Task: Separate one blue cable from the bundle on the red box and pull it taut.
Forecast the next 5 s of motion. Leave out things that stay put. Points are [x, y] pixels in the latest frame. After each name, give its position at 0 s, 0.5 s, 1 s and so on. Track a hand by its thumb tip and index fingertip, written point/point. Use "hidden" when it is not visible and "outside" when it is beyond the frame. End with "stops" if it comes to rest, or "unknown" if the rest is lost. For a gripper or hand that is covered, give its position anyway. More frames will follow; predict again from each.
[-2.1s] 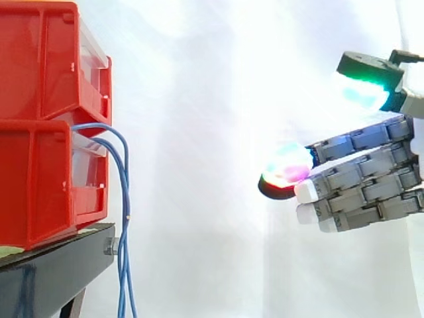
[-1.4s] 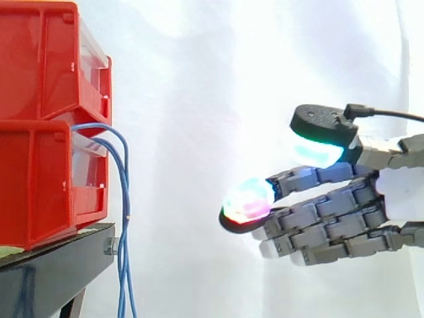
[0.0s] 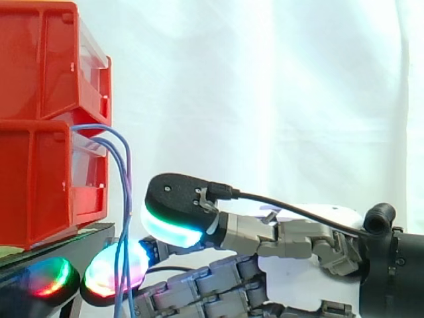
blue cable: [127, 215] [139, 216] [177, 202] [223, 185] [234, 164] [245, 147] [256, 145] [260, 147] [261, 140] [262, 132] [262, 129]
blue cable: [129, 200] [136, 199] [162, 182] [193, 162] [211, 151] [226, 141] [230, 135] [240, 147] [201, 174] [150, 205] [123, 221]
blue cable: [125, 216] [136, 216] [168, 199] [205, 179] [210, 149] [204, 138] [158, 207] [152, 220] stops
clear plastic bin flap: [87, 161] [87, 161] [87, 161] [87, 161] [87, 189] [87, 212] stops
five-fingered robot hand: [151, 220]/[101, 276] [142, 213]/[107, 268] [162, 179]/[132, 227] [188, 138]/[162, 178] [212, 131]/[187, 168] [235, 130]/[211, 161] [260, 153]/[228, 164] [270, 156]/[242, 177] [263, 133]/[246, 169] [253, 105]/[248, 156] [251, 97]/[250, 150]

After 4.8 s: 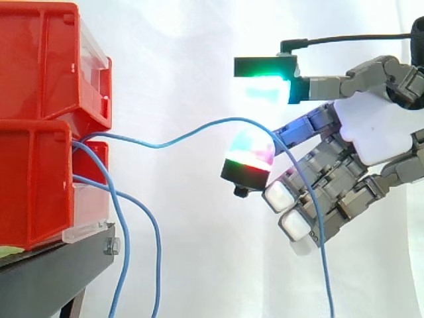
blue cable: [262, 128] [262, 131] [261, 134] [259, 141] [259, 146] [265, 146] [275, 148] [280, 161] [284, 177] [279, 192] [272, 206]
five-fingered robot hand: [248, 90]/[249, 148] [256, 107]/[252, 151] [265, 124]/[255, 154] [267, 117]/[266, 163] [277, 132]/[273, 167] [285, 121]/[286, 167] [289, 127]/[294, 167] [293, 144]/[301, 181] [296, 162]/[307, 199] [298, 176]/[308, 212] [300, 189]/[308, 223]

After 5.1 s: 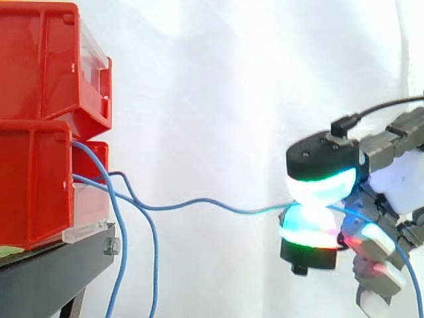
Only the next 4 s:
blue cable: [270, 209] [229, 231] [232, 201] [233, 184] stops
five-fingered robot hand: [301, 192]/[308, 225] [281, 209]/[280, 244] [264, 192]/[254, 228] [264, 179]/[248, 212] stops

